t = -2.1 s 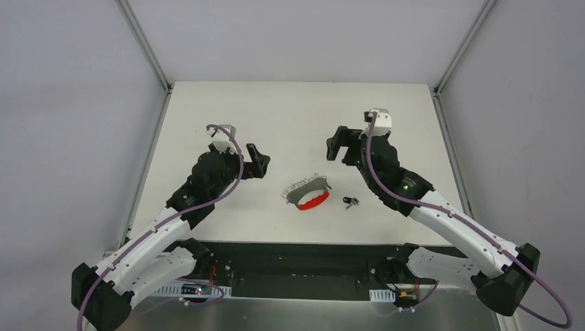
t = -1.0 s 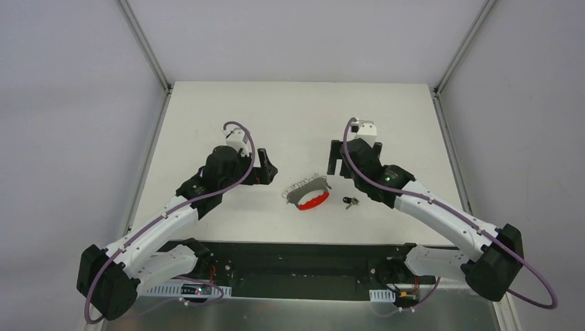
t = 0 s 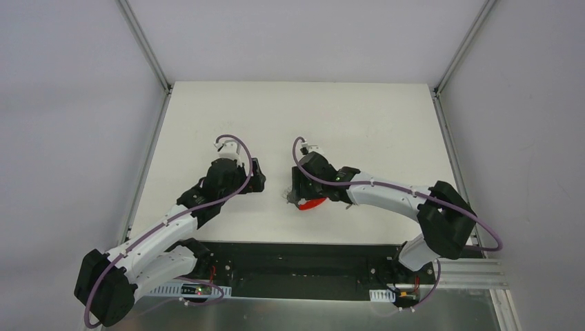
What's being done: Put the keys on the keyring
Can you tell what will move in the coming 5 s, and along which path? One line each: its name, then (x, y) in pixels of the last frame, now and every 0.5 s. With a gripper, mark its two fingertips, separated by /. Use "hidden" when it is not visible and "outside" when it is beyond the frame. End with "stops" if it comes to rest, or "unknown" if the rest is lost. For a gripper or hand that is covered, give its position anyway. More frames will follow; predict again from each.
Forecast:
metal keyring holder with red handle: (307, 192) (307, 192) (307, 192) (307, 192) (310, 193) (315, 195) hidden (309, 193) (303, 198) (298, 214) (305, 218)
robot's left gripper: (239, 177)/(264, 176) (236, 180)/(262, 179) (235, 179)/(261, 179) (235, 178)/(261, 178) (235, 178)/(261, 178) (238, 179)/(263, 179) (253, 177)/(275, 177) (258, 170)/(278, 172) (267, 165)/(283, 171) (276, 164)/(282, 181) (284, 168)/(285, 189)
robot's right gripper: (293, 194)/(307, 193) (284, 194)/(296, 194) (286, 197)/(295, 197) (285, 197)/(291, 197) (289, 198)/(289, 198) (303, 199)/(303, 199) (311, 187)/(311, 187) (307, 185)/(307, 185) (302, 179)/(302, 179) (295, 197)/(295, 197) (305, 202)/(305, 202)

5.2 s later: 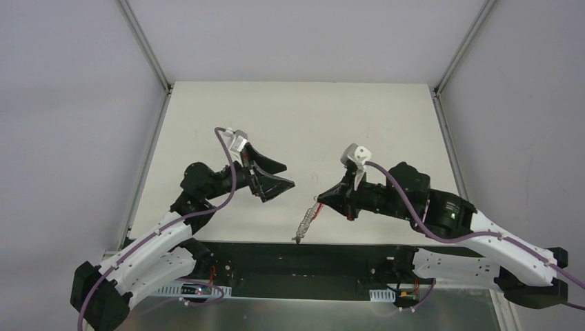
metal keyring holder with red handle: (309, 218) (346, 197) (387, 182) (404, 177) (406, 178) (409, 179) (408, 182) (404, 183) (397, 181) (391, 180) (386, 178)
key with black tag: hidden (350, 202) (350, 202) (350, 202) (350, 202) (350, 202) (340, 204) (324, 205) (290, 208) stops
robot's left gripper: (287, 165)/(294, 181) (310, 163)/(320, 169) (332, 173)/(350, 176) (344, 189)/(362, 191) (353, 195)/(370, 198) (356, 199)/(372, 202) (343, 201)/(359, 203) (317, 199)/(332, 201) (284, 204)/(300, 206) stops
robot's right gripper: (319, 197)/(319, 197) (360, 176)/(360, 176) (401, 154)/(401, 154) (420, 154)/(420, 154) (424, 160)/(424, 160) (425, 162)/(425, 162) (426, 164)/(426, 164) (421, 164)/(421, 164) (412, 163)/(412, 163) (404, 161)/(404, 161) (399, 160)/(399, 160)

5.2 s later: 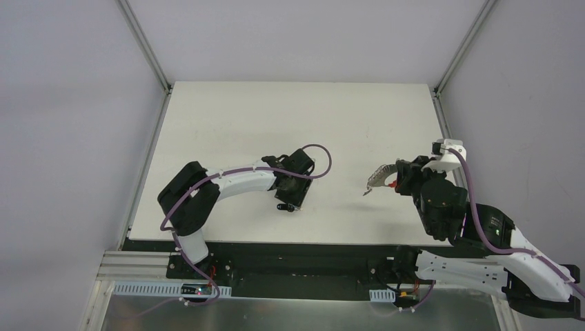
metal keyring holder with red handle: (384, 177) (383, 177) (385, 179) (372, 180) (352, 185) (346, 186) (345, 186) (335, 192) (326, 201) (318, 214) (315, 218)
key with black tag: (288, 208) (290, 208) (290, 208) (292, 200) (290, 197) (285, 189) (284, 169) (299, 187) (305, 195) (308, 197) (310, 199)
robot's left gripper: (290, 202)/(300, 206) (293, 202)/(299, 205) (294, 204)/(295, 204) (295, 193)/(296, 193) (293, 187)/(294, 187) (283, 174)/(284, 174) (283, 164)/(284, 165) (300, 179)/(301, 180) (309, 186)/(309, 186) stops
robot's right gripper: (399, 160)/(399, 160) (397, 159)/(397, 159) (397, 159)/(397, 159) (385, 161)/(385, 161) (363, 167)/(363, 167) (353, 168)/(354, 168) (351, 168)/(351, 168) (341, 174)/(341, 174) (330, 184)/(330, 184) (323, 197)/(323, 197) (319, 204)/(319, 204)

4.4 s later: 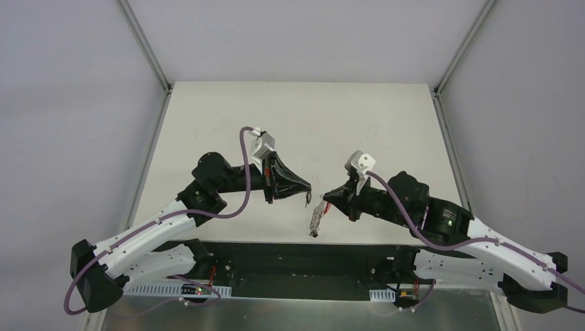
metal keyring holder with red handle: (319, 214) (315, 218) (313, 219) (310, 229) (308, 236) (305, 234) (304, 237) (303, 241) (304, 242) (306, 240) (311, 230)
key with black tag: (308, 197) (310, 198) (308, 206) (305, 212) (302, 221) (299, 227) (299, 230) (298, 232) (298, 234) (300, 233) (306, 221)
robot's left gripper: (311, 185)/(311, 186) (313, 188)/(313, 188) (312, 195)/(312, 196) (308, 204)/(308, 205) (304, 214)/(303, 215) (302, 219)/(302, 220) (301, 222)/(301, 223) (300, 224)/(299, 225) (301, 226)/(300, 227) (300, 228)/(300, 229) (302, 221)/(300, 226)
robot's right gripper: (324, 195)/(324, 195) (319, 204)/(319, 204) (314, 211)/(314, 211) (312, 220)/(312, 220) (310, 221)/(310, 221) (308, 223)/(308, 223) (306, 226)/(306, 226) (305, 229)/(305, 229) (305, 229)/(305, 229) (309, 226)/(309, 226) (314, 215)/(314, 215)

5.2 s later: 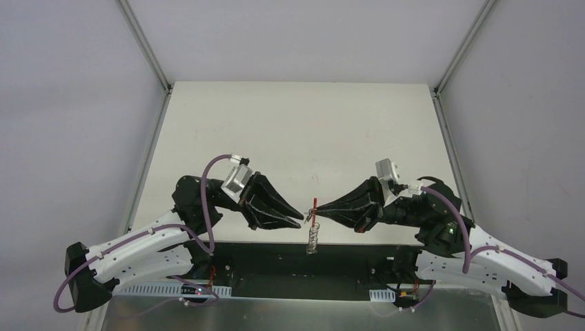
metal keyring holder with red handle: (314, 226) (311, 220) (309, 216) (309, 214) (309, 213) (312, 215) (312, 217) (305, 228) (304, 239) (301, 239) (299, 240)
key with black tag: (309, 215) (306, 212) (304, 211) (307, 208) (307, 209) (308, 210) (309, 213) (302, 225) (300, 238) stops
robot's left gripper: (303, 217)/(300, 223) (301, 193)/(301, 201) (306, 195)/(305, 202) (308, 196)/(307, 204) (309, 198)/(308, 203) (312, 199)/(312, 200) (315, 202)/(315, 202) (309, 219)/(309, 220) (307, 229)/(306, 229) stops
robot's right gripper: (315, 209)/(315, 209) (312, 202)/(312, 202) (312, 200)/(312, 200) (312, 198)/(312, 198) (311, 198)/(311, 198) (312, 198)/(312, 198) (321, 208)/(323, 197) (323, 218)/(326, 207) (311, 223)/(312, 216) (305, 222)/(306, 217) (303, 225)/(303, 221)

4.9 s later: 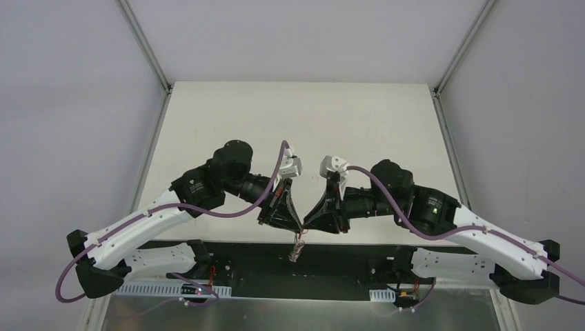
metal keyring holder with red handle: (299, 240) (298, 240) (300, 233) (305, 218) (311, 203) (306, 205) (304, 208) (304, 207) stops
key with black tag: (296, 238) (296, 238) (297, 231) (302, 213) (308, 196) (300, 194) (296, 201) stops
robot's left gripper: (303, 229)/(303, 230) (303, 229)/(303, 230) (301, 228)/(301, 229) (282, 202)/(281, 216) (294, 190)/(294, 203) (286, 173)/(288, 188) (298, 173)/(300, 188) (293, 176)/(294, 190) (291, 178)/(292, 196) (293, 179)/(294, 197) (295, 189)/(295, 192)
robot's right gripper: (303, 224)/(304, 220) (301, 225)/(302, 223) (300, 224)/(300, 224) (314, 209)/(314, 208) (317, 187)/(317, 187) (308, 185)/(308, 185) (306, 190)/(306, 190) (306, 190)/(306, 190) (305, 188)/(305, 188) stops

